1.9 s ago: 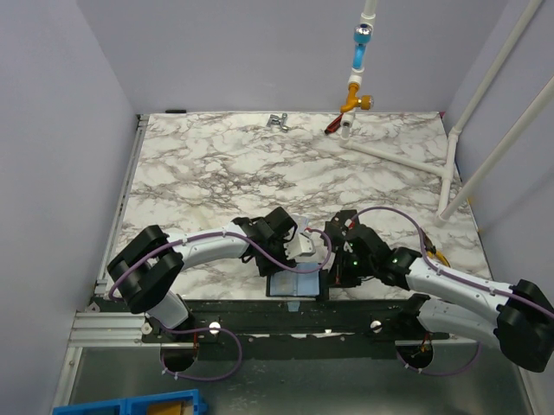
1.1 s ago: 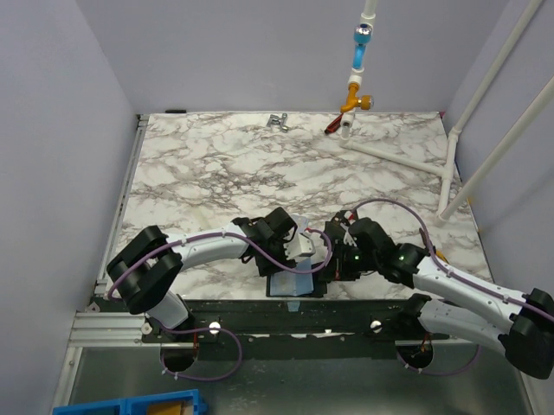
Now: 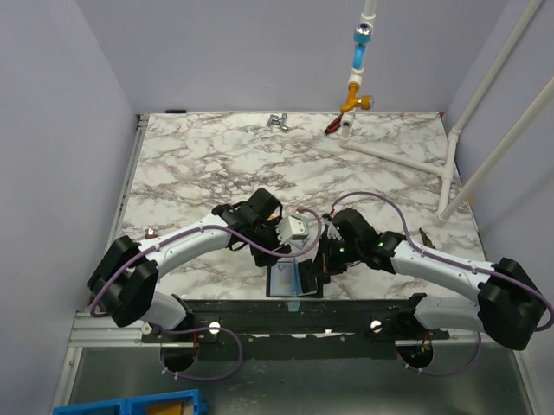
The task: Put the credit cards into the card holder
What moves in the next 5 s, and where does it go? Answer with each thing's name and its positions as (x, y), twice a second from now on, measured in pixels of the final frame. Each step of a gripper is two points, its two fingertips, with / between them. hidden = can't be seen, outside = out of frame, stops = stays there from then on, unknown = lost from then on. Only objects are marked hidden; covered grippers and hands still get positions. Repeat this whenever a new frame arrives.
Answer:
black credit card: (306, 275) (306, 274) (307, 276) (307, 280) (305, 284) (304, 289) (304, 287) (308, 285) (305, 286) (305, 286) (302, 278)
robot's left gripper: (271, 248)/(275, 264) (293, 247)/(295, 263) (289, 255)/(292, 271) (284, 258)/(286, 274) (272, 265)/(273, 281) (271, 263)/(272, 279) stops
robot's right gripper: (308, 275)/(308, 275) (307, 271)/(307, 271) (308, 273)/(308, 273) (315, 251)/(315, 251) (311, 281)/(311, 281) (305, 285)/(305, 285) (306, 283)/(306, 283) (308, 284)/(308, 284) (307, 285)/(307, 285) (306, 283)/(306, 283) (303, 277)/(303, 277)

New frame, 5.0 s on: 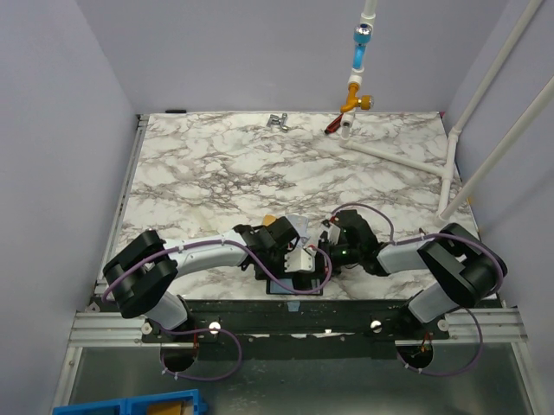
robot's left gripper: (270, 262)/(270, 276) (270, 264)/(270, 276) (272, 268)/(272, 277) (273, 270)/(273, 280) (273, 271)/(273, 279) (273, 271)/(273, 279) (273, 272)/(273, 279) (272, 272)/(273, 279) (272, 273)/(273, 279) (266, 253)/(268, 259) (256, 254)/(258, 260)
robot's right gripper: (303, 277)/(303, 277) (301, 272)/(301, 272) (304, 270)/(304, 270) (304, 268)/(304, 268) (307, 271)/(307, 271) (307, 275)/(307, 275) (305, 276)/(305, 276) (302, 273)/(302, 273) (297, 270)/(304, 273) (293, 268)/(305, 271) (278, 272)/(297, 271)

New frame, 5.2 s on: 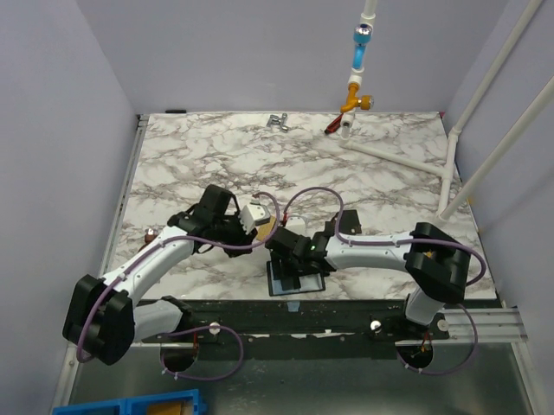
black card holder: (295, 277) (295, 277) (299, 279) (304, 281) (308, 281) (304, 278) (304, 278) (304, 278) (303, 278) stops
black credit card: (290, 277) (290, 277) (294, 279) (297, 281) (300, 283) (294, 280) (294, 279) stops
robot's left gripper: (250, 246)/(252, 251) (239, 239)/(242, 243) (238, 241)/(241, 245) (237, 243)/(240, 247) (237, 243)/(240, 247) (236, 242)/(239, 247) (251, 248)/(253, 254) (275, 264)/(276, 269) (283, 271)/(283, 277) stops
robot's right gripper: (276, 275)/(297, 272) (275, 277)/(296, 272) (277, 276)/(298, 272) (284, 282)/(306, 276) (292, 283)/(309, 279) (282, 276)/(306, 271) (327, 275)/(352, 278) (324, 272)/(346, 278) (320, 268)/(337, 275) (318, 273)/(327, 277) (313, 274)/(320, 276)

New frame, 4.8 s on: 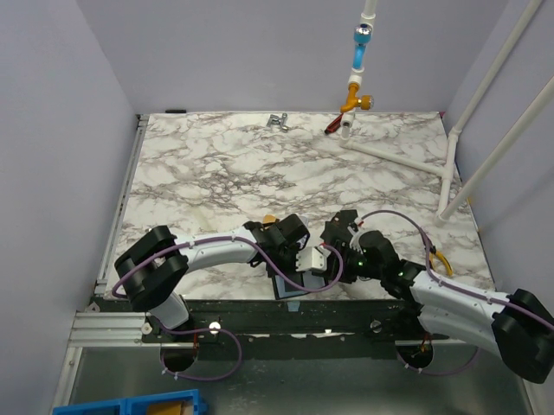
black card holder: (300, 278) (299, 271) (300, 260) (305, 242) (294, 232) (291, 238) (294, 253) (297, 267) (298, 271) stops
black credit card: (291, 279) (291, 274) (292, 264) (294, 248) (283, 236) (280, 234) hidden hidden hidden hidden hidden
robot's left gripper: (283, 270)/(283, 274) (282, 269)/(282, 273) (272, 257)/(273, 265) (265, 214)/(269, 220) (275, 229)/(277, 234) (279, 237)/(280, 241) (290, 250)/(291, 254) (287, 261)/(288, 265) (290, 263)/(291, 267) stops
robot's right gripper: (313, 272)/(321, 275) (316, 275)/(317, 275) (320, 255)/(320, 255) (322, 242)/(322, 242) (309, 232)/(309, 232) (301, 233)/(301, 233) (303, 260)/(303, 260) (301, 271)/(304, 273) (309, 268)/(319, 273) (318, 267)/(328, 271) (314, 270)/(327, 272)

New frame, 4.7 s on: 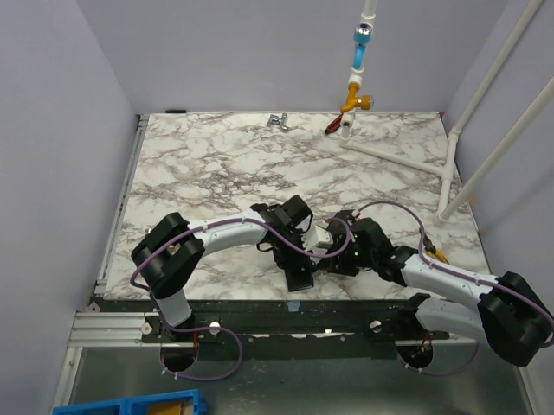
robot's left gripper: (292, 267)/(292, 271) (290, 265)/(291, 269) (290, 264)/(290, 268) (289, 263)/(289, 267) (295, 260)/(295, 265) (295, 260)/(296, 264) (262, 184)/(276, 207) (242, 191)/(259, 210) (254, 236)/(264, 263) (292, 250)/(290, 281) (302, 263)/(295, 290)
robot's right gripper: (317, 266)/(327, 269) (310, 268)/(324, 269) (320, 253)/(330, 255) (325, 253)/(334, 256) (323, 257)/(337, 259) (321, 265)/(322, 265) (305, 252)/(321, 251) (309, 246)/(328, 247) (306, 257)/(322, 257) (307, 267)/(319, 266) (311, 264)/(317, 264)

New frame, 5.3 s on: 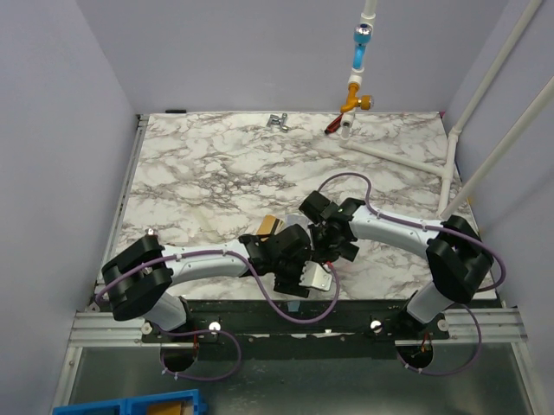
robot's left gripper: (303, 267)/(297, 290) (300, 275)/(296, 288) (297, 280)/(294, 288) stops
robot's right gripper: (316, 265)/(320, 265) (320, 260)/(322, 260) (327, 263)/(327, 263) (329, 267)/(335, 267) (325, 262)/(334, 263) (328, 261)/(328, 261) (318, 263)/(318, 263) (313, 263)/(313, 263) stops

